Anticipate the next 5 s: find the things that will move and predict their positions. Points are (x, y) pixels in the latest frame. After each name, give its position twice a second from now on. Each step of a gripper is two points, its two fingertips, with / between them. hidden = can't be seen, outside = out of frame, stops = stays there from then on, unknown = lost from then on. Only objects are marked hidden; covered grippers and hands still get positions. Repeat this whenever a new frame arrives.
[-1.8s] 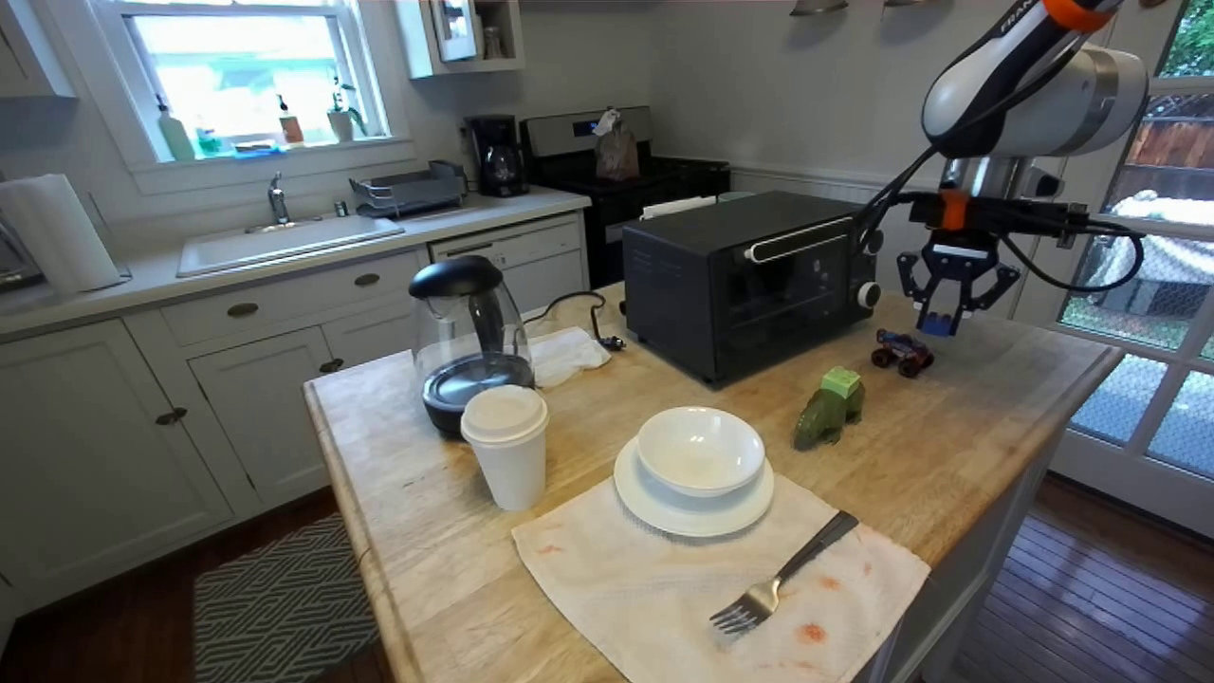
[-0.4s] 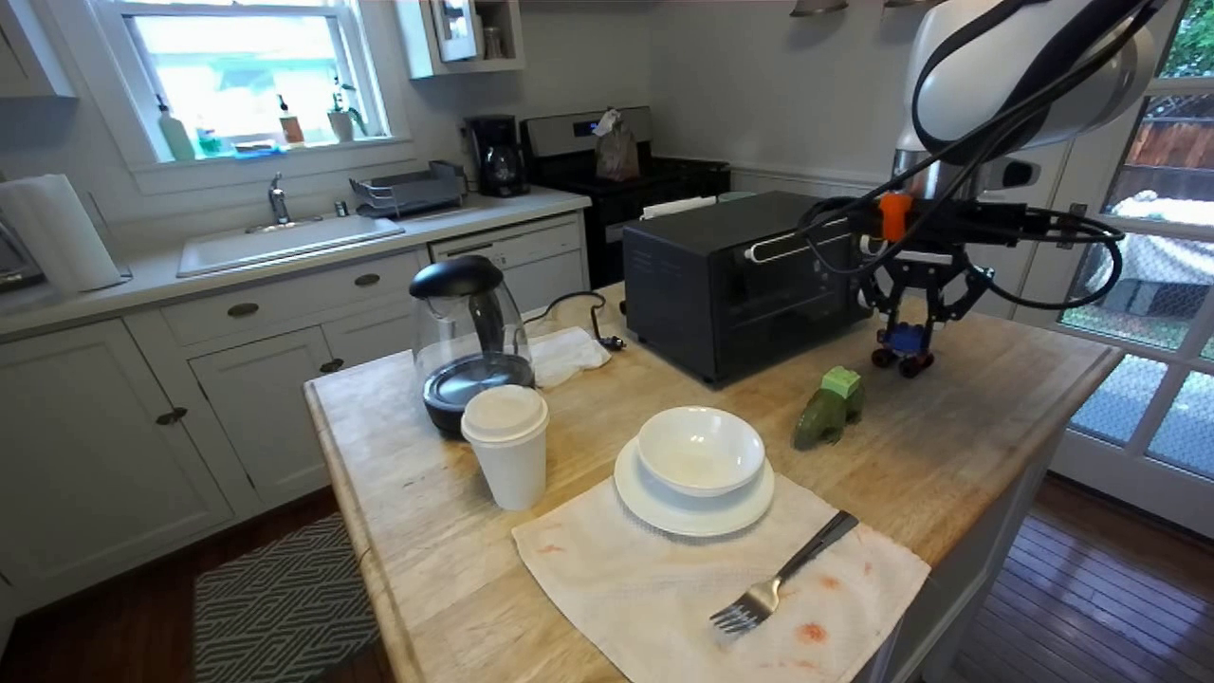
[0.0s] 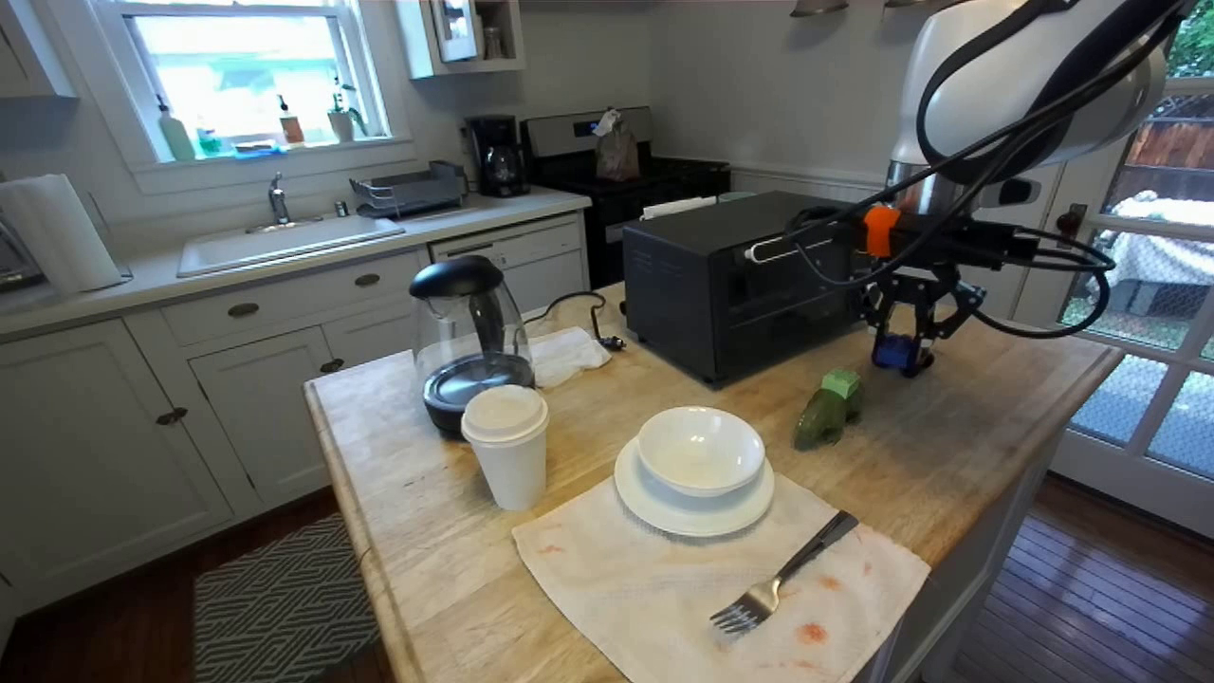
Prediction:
blue toy block: (893, 353) (872, 349) (863, 351) (862, 354) (857, 357) (853, 360) (849, 362) (844, 364) stops
gripper: (911, 361)/(881, 353) (886, 361)/(858, 351) (879, 361)/(851, 351) (879, 365)/(851, 355) (874, 369)/(845, 358) (869, 371)/(841, 360) (866, 372)/(839, 361) (857, 374)/(831, 363) stops

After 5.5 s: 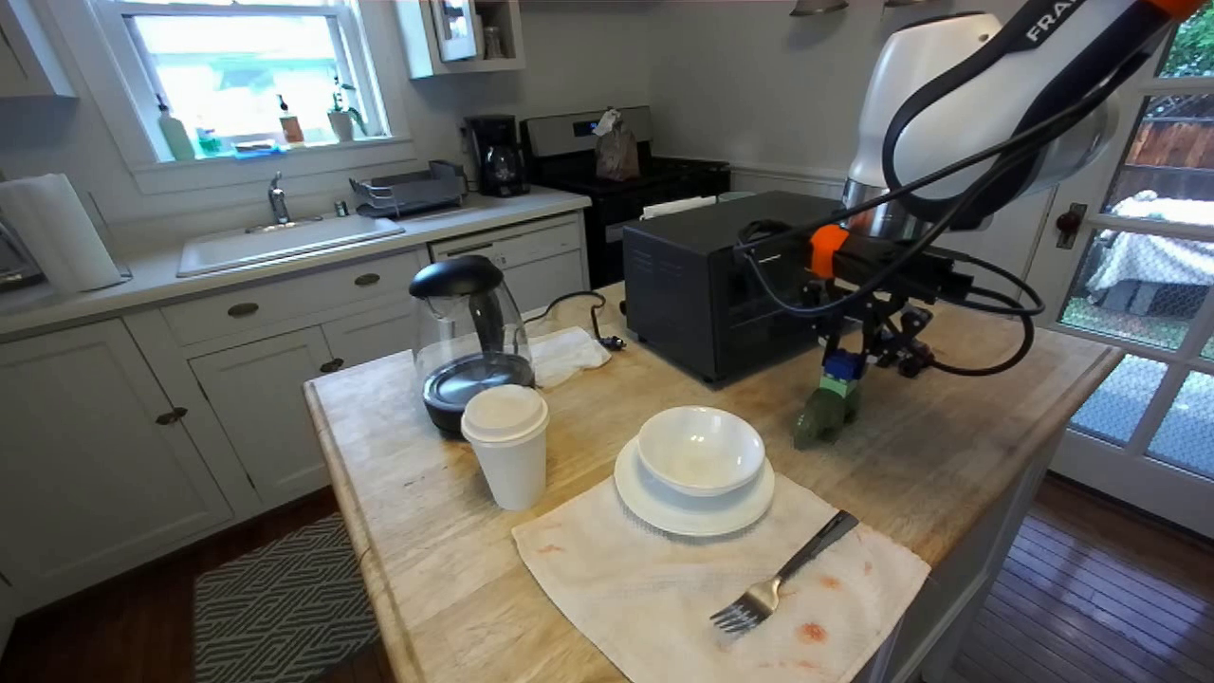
gripper: (857, 375)/(830, 364) (857, 375)/(830, 365) (856, 375)/(830, 365) (857, 376)/(830, 365) (882, 393)/(820, 371) (885, 389)/(815, 363) (876, 370)/(808, 344) (870, 370)/(811, 348) (871, 370)/(809, 347) (867, 372)/(808, 350) (854, 373)/(818, 360)

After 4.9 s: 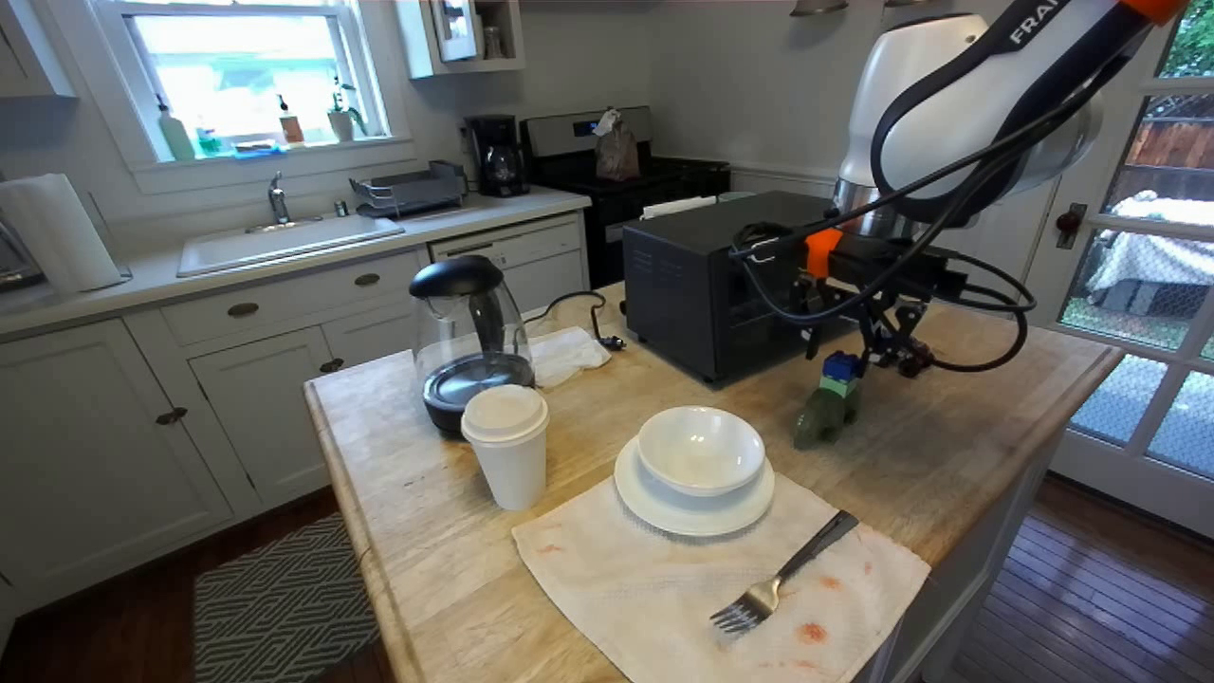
gripper: (860, 373)/(813, 357) (849, 372)/(821, 362) (851, 368)/(823, 358) (855, 369)/(827, 360) (855, 370)/(826, 361) (852, 374)/(824, 364) (853, 374)/(825, 364) (872, 383)/(822, 365) (887, 383)/(815, 359) (881, 358)/(808, 334) (892, 326)/(813, 315)

